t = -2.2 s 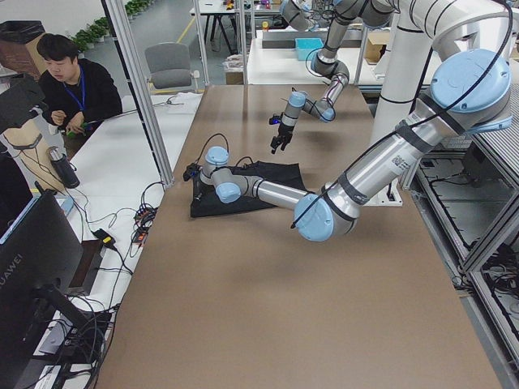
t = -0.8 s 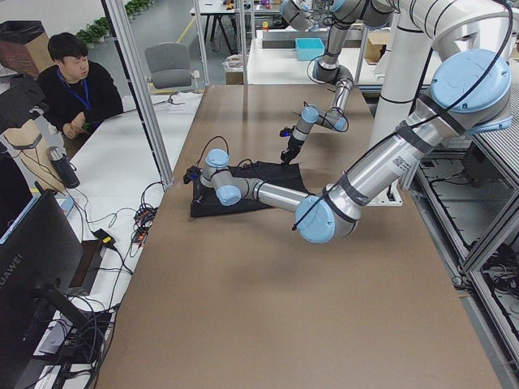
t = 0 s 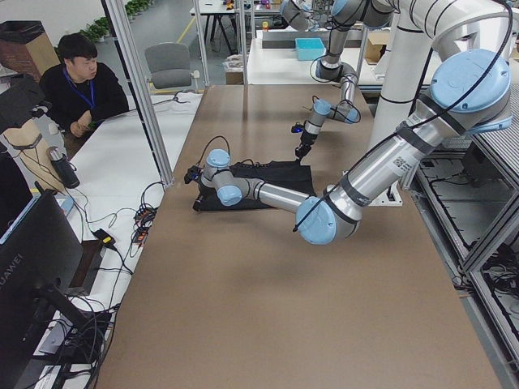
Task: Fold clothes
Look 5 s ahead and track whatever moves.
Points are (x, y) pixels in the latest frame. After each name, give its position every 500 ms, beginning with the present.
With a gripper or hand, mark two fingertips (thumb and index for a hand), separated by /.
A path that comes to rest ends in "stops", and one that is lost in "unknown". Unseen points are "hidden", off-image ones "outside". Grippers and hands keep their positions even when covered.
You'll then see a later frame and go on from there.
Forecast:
black garment: (255, 186) (258, 186) (261, 185) (263, 184) (264, 184) (264, 184) (265, 184) (265, 184) (267, 183) stops
left gripper: (195, 209)/(197, 207) (195, 210)/(198, 209) (196, 210)/(199, 210) (196, 211)/(200, 211) (196, 212)/(200, 212) (197, 214)/(201, 214) (198, 216)/(202, 216) stops
right gripper: (296, 161)/(298, 162) (297, 160)/(299, 160) (298, 158)/(300, 159) (300, 157)/(302, 158) (308, 163)/(313, 163) (311, 165)/(315, 166) (313, 168)/(317, 168) (316, 170)/(319, 171) (317, 165)/(320, 166) (319, 160)/(322, 161) (321, 156)/(323, 156)
hand on the left: (83, 130)/(82, 135) (84, 130)/(84, 135) (86, 130)/(86, 135) (88, 130)/(88, 134) (88, 129)/(88, 134) (89, 128)/(89, 132) (90, 127)/(91, 131) stops

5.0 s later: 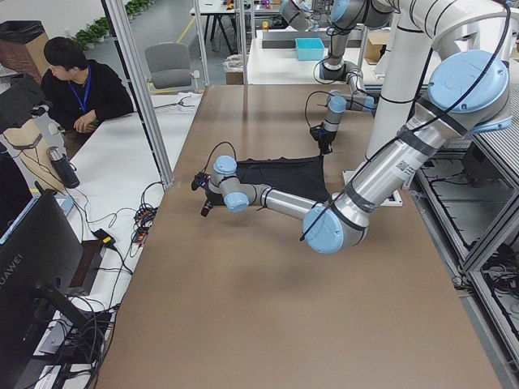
right gripper: (321, 156)/(324, 156) (318, 158)/(323, 159) (303, 159)/(306, 158) (292, 162)/(295, 161) (282, 163)/(285, 163) (279, 157)/(283, 156) (276, 150)/(280, 149) (286, 154)/(289, 153) (297, 157)/(300, 157) (307, 159)/(311, 158) (310, 159)/(313, 159)
hand on the left: (92, 125)/(93, 129) (92, 125)/(93, 129) (92, 125)/(93, 129) (92, 125)/(93, 129) (92, 122)/(93, 125) (89, 104)/(91, 105) (87, 86)/(89, 85) (83, 81)/(83, 78) (79, 80)/(77, 77) (76, 81)/(73, 78) (75, 81)/(71, 77)

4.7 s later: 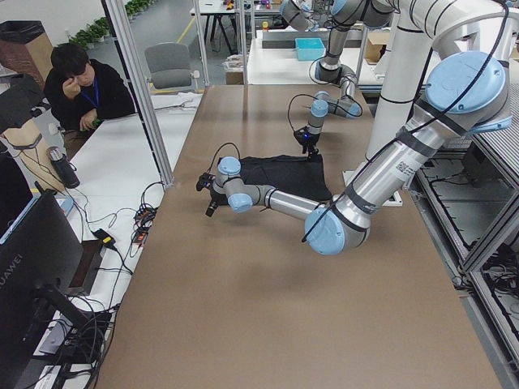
right gripper: (310, 160)/(314, 159) (310, 159)/(313, 159) (310, 157)/(313, 157) (310, 154)/(313, 154) (309, 152)/(312, 152) (307, 152)/(311, 152) (300, 155)/(304, 154) (292, 157)/(296, 156) (285, 152)/(290, 151) (278, 150)/(283, 149) (272, 155)/(275, 154)
hand on the left: (75, 81)/(72, 78) (74, 80)/(70, 77) (75, 89)/(72, 87) (76, 104)/(75, 106) (77, 119)/(78, 124) (82, 127)/(83, 132) (84, 129)/(85, 134) (84, 130)/(85, 135) (85, 130)/(86, 135) stops

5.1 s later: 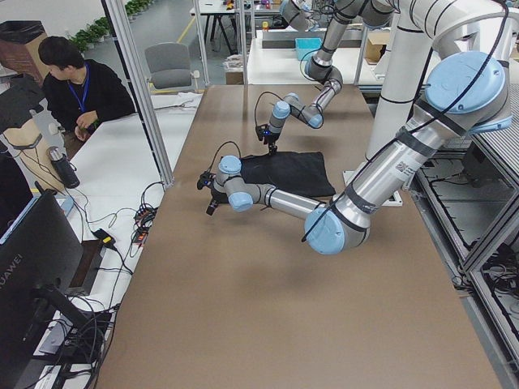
black garment: (275, 177) (275, 177) (275, 177) (275, 177) (275, 177) (275, 177) (275, 178) (270, 181) (265, 185) (261, 189) (260, 189)
left gripper: (208, 215)/(211, 215) (209, 214)/(212, 214) (211, 213)/(214, 213) (212, 212)/(216, 212) (228, 212)/(232, 212) (246, 211)/(249, 211) (250, 207)/(253, 207) (245, 207)/(248, 207) (240, 208)/(242, 208) (235, 208)/(237, 208) (248, 210)/(251, 208)
right gripper: (270, 156)/(273, 156) (261, 153)/(264, 152) (252, 149)/(255, 148) (243, 145)/(246, 144) (242, 145)/(245, 143) (242, 144)/(246, 143) (242, 144)/(246, 143) (244, 143)/(247, 142) (245, 142)/(248, 141) (246, 141)/(249, 139) (256, 142)/(259, 140)
hand on the left: (85, 134)/(84, 139) (86, 133)/(85, 139) (87, 133)/(86, 138) (88, 133)/(87, 138) (88, 128)/(88, 133) (88, 123)/(89, 127) (92, 122)/(96, 126) stops
hand on the right: (79, 122)/(80, 129) (79, 122)/(81, 128) (79, 121)/(81, 128) (79, 121)/(81, 127) (78, 118)/(78, 125) (75, 116)/(74, 122) (78, 103)/(73, 106) (78, 106)/(73, 110) (77, 110)/(74, 115) (77, 113)/(74, 119) (78, 113)/(74, 120)

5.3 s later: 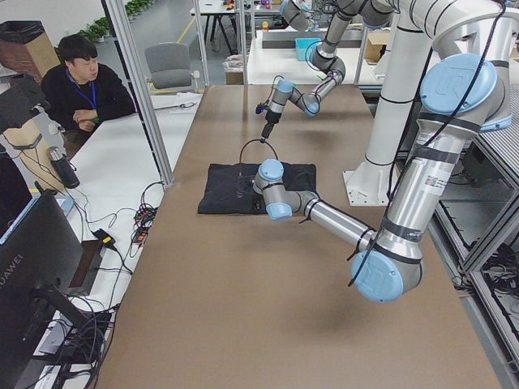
reacher stick with green handle: (142, 111) (142, 111) (142, 111) (142, 111) (142, 111) (142, 111) (141, 107) (139, 104) (135, 103) (131, 103) (122, 104)
left gripper: (255, 211)/(259, 208) (283, 214)/(289, 211) (309, 216)/(317, 213) (313, 216)/(321, 214) (317, 215)/(324, 215) (320, 215)/(328, 216) (320, 211)/(325, 212) (319, 207)/(321, 208) stops
right gripper: (261, 143)/(264, 141) (274, 143)/(280, 143) (285, 143)/(294, 145) (285, 142)/(294, 145) (284, 141)/(294, 144) (284, 140)/(294, 143) (284, 141)/(294, 144) (285, 142)/(294, 145) (289, 152)/(299, 153) (293, 161)/(304, 161) (291, 166)/(303, 167)
hand on the right: (78, 113)/(75, 120) (78, 114)/(75, 120) (79, 114)/(75, 121) (79, 114)/(76, 121) (79, 114)/(76, 121) (79, 114)/(76, 121) (82, 114)/(80, 120) (86, 113)/(85, 120) (101, 108)/(100, 114) (115, 103)/(112, 109) (116, 103)/(113, 111)

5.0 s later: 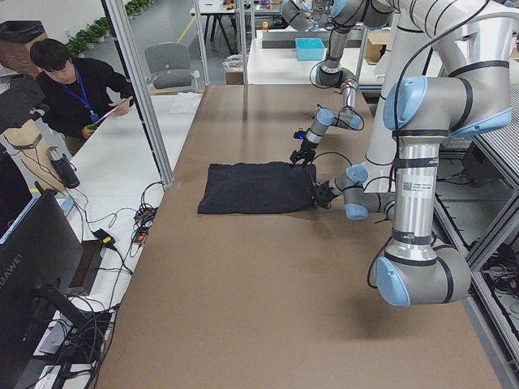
black garment: (259, 188) (259, 188) (259, 188) (260, 188) (264, 186) (269, 183) (272, 182) (273, 180) (268, 179) (260, 179) (251, 178)
left gripper: (318, 206)/(320, 207) (318, 206)/(320, 207) (318, 206)/(320, 207) (318, 205)/(320, 206) (319, 195)/(322, 197) (321, 186)/(323, 188) (315, 175)/(318, 177) (303, 162)/(306, 163) (282, 160)/(285, 162) (255, 167)/(258, 168) (228, 173)/(231, 175)
right gripper: (291, 166)/(302, 167) (290, 168)/(302, 169) (289, 170)/(301, 170) (290, 171)/(302, 171) (299, 164)/(307, 165) (308, 158)/(312, 159) (309, 150)/(311, 151) (301, 140)/(304, 140) (287, 138)/(290, 139) (268, 143)/(270, 144) (249, 148)/(251, 149)
hand on the left: (92, 130)/(93, 134) (92, 131)/(92, 135) (91, 132)/(92, 137) (91, 133)/(91, 138) (91, 133)/(91, 138) (91, 133)/(91, 138) (90, 134)/(90, 139) (88, 137)/(88, 142) (86, 140)/(86, 144) (85, 141)/(85, 146) (83, 143)/(83, 148)

